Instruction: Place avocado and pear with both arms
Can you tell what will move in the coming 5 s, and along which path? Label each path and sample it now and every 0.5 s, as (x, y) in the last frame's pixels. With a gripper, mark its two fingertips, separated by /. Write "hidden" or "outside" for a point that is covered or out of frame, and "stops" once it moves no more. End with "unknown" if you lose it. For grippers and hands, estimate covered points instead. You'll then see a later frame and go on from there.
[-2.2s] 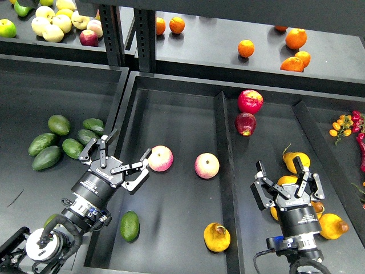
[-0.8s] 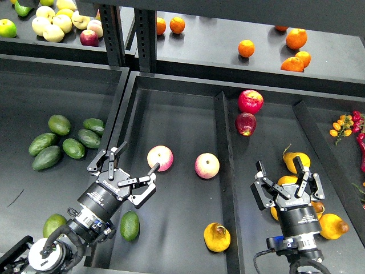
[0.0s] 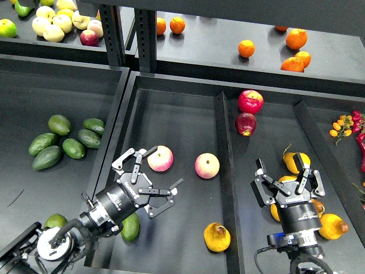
robot's left gripper: (157, 155)/(180, 184) (190, 155)/(191, 194) (193, 166)/(170, 192) (177, 197)/(145, 201) (171, 218)/(139, 217) (158, 217)/(126, 214) (151, 208)/(120, 207) (149, 215)/(119, 214) (146, 217)/(116, 218) (141, 219)/(112, 219) (139, 218)/(118, 219)
robot's right gripper: (291, 160)/(258, 163) (304, 141)/(271, 143) (326, 115)/(292, 114) (323, 114)/(289, 113) (320, 117)/(287, 117) stops

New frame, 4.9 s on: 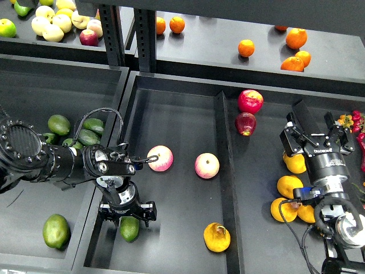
green avocado: (129, 226) (139, 226) (145, 213) (135, 162) (90, 138) (80, 156) (70, 173) (76, 178) (78, 179) stops
robot's left gripper: (140, 219)/(116, 219) (137, 217)/(129, 217) (146, 210)/(141, 211) (129, 147)/(124, 148) (72, 133)/(66, 135) (60, 154)/(54, 158) (67, 166)/(59, 171) (77, 169)/(61, 177) (81, 167)/(59, 179) (70, 131)/(50, 149) (131, 81)/(134, 110)
robot's right gripper: (323, 119)/(289, 118) (322, 120)/(289, 120) (322, 121)/(288, 120) (321, 121)/(287, 121) (320, 123)/(287, 123) (320, 125)/(287, 124) (320, 125)/(287, 125) (321, 125)/(287, 124) (321, 125)/(287, 125) (320, 126)/(287, 125) (316, 134)/(284, 133)

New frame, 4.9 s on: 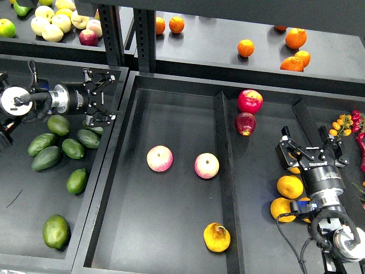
yellow pear: (217, 237) (217, 237) (217, 237) (217, 237) (217, 237) (217, 237) (217, 237) (217, 237) (216, 237) (214, 237) (211, 208)
robot's left gripper: (118, 87)/(118, 115) (159, 80)/(176, 110) (139, 102)/(164, 128) (140, 137)/(164, 163) (143, 142)/(166, 169) (152, 147)/(174, 176) (155, 149)/(177, 178) (157, 150)/(179, 180) stops
robot's right gripper: (317, 132)/(284, 132) (315, 137)/(282, 138) (317, 145)/(285, 157) (306, 139)/(286, 170) (258, 178)/(256, 213) (235, 205)/(239, 239) (223, 210)/(228, 242) (221, 217)/(225, 244) (218, 223)/(220, 240) (217, 228)/(218, 236) (212, 202)/(212, 210)

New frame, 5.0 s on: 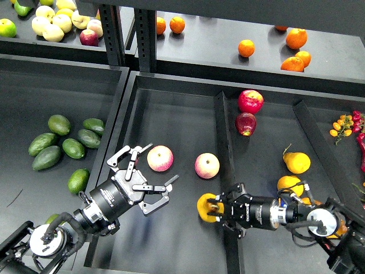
yellow pear: (210, 208) (256, 207) (274, 231) (282, 237) (283, 236) (282, 235) (282, 235) (282, 235) (282, 235) hidden hidden
robot's left gripper: (156, 152)/(178, 181) (159, 155)/(180, 185) (161, 158)/(182, 188) (161, 159)/(182, 189) (162, 161)/(183, 191) (162, 162)/(183, 192) (161, 163)/(182, 193) (158, 154)/(177, 182) (148, 157)/(167, 181) (150, 135)/(172, 158) (152, 134)/(175, 159)
robot's right gripper: (212, 204)/(212, 211) (259, 199)/(258, 207) (279, 223)/(278, 231) (288, 230)/(287, 240) (294, 222)/(290, 251) (294, 195)/(287, 226) (273, 137)/(252, 163) (247, 138)/(221, 158) (254, 168)/(228, 185) (255, 147)/(224, 165) (250, 158)/(219, 175)

